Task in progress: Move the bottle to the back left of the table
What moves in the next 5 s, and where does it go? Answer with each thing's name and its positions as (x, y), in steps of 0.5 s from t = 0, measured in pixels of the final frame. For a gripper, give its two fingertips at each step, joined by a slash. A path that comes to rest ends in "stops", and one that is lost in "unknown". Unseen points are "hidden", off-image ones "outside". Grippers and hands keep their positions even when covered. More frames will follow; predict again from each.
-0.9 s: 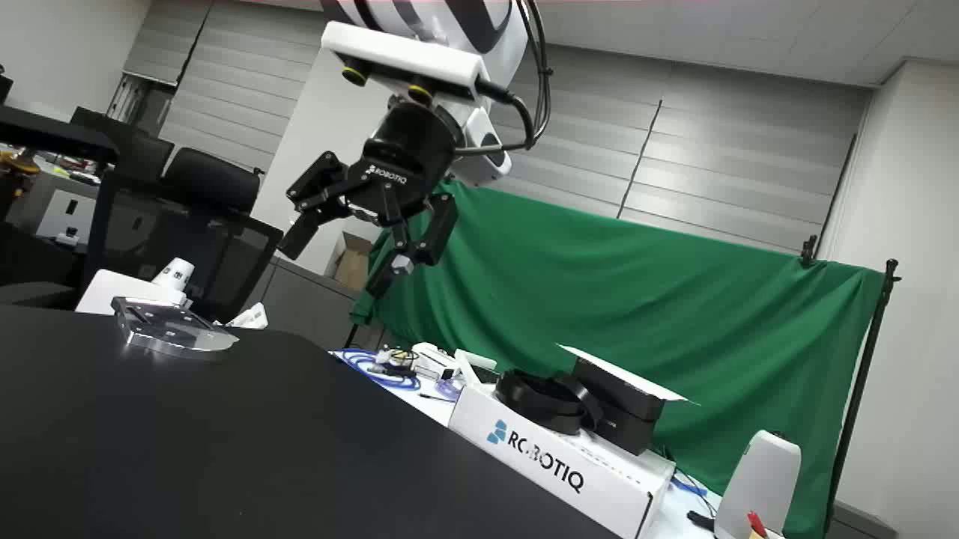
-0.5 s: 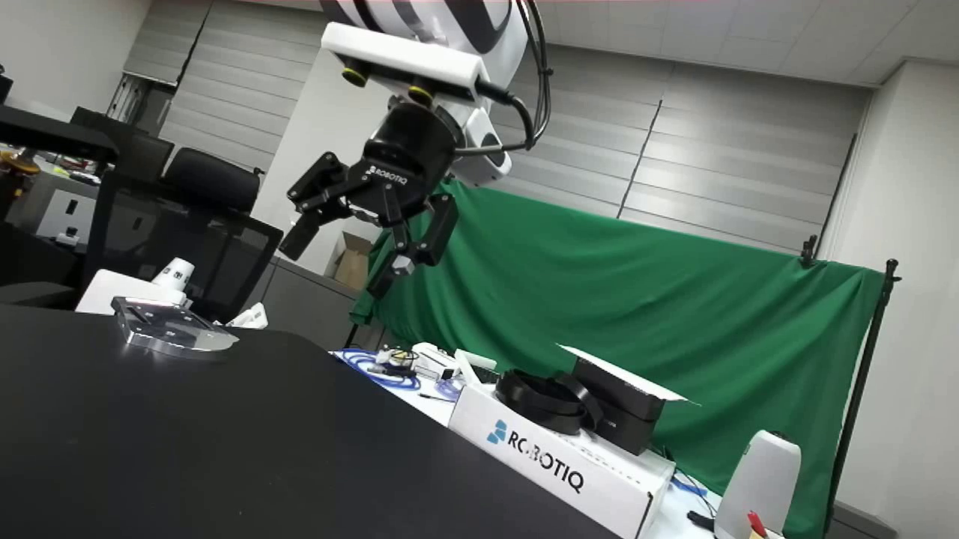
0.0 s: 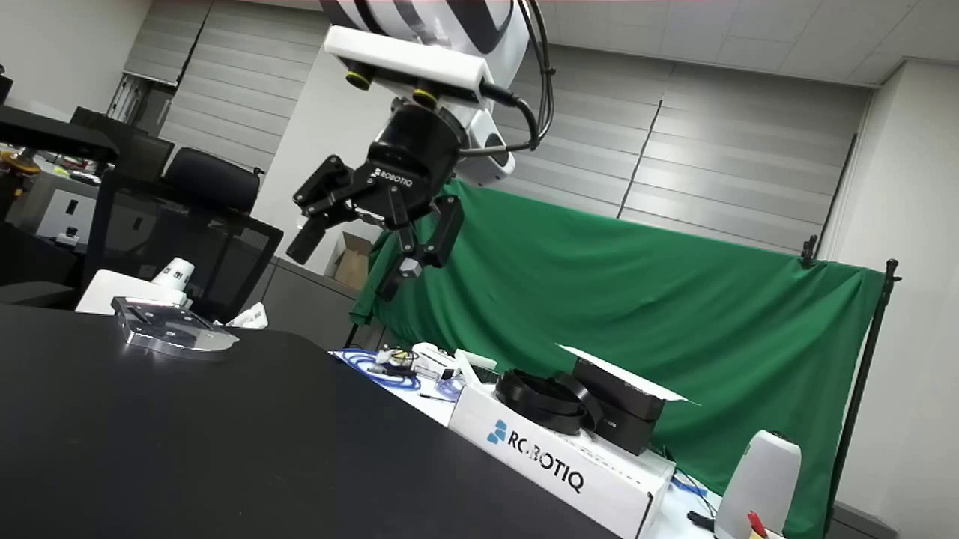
gripper: (378, 296)/(298, 261) (534, 356)/(439, 323) (716, 452)/(590, 410) (743, 504)/(616, 453) (741, 500)/(615, 450) outside/(611, 504) outside outside outside outside outside

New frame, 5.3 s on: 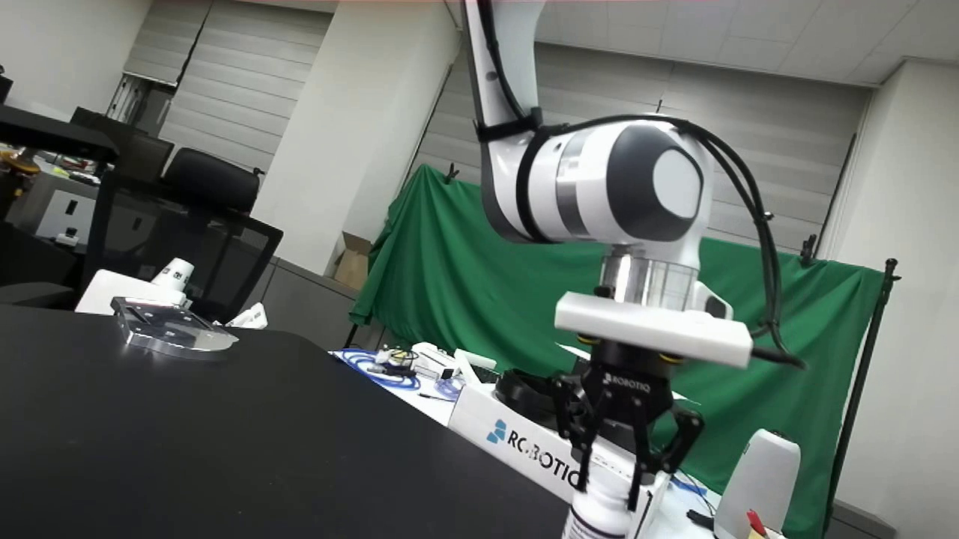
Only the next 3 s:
white pill bottle: (599, 523) (529, 426) (462, 395) (431, 406) (401, 417) (375, 426) (369, 431)
gripper: (632, 511)/(587, 494) (553, 401)/(522, 394) (483, 373)/(457, 367) (435, 385)/(409, 378) (413, 396)/(387, 389) (400, 404)/(374, 397) (396, 409)/(369, 402)

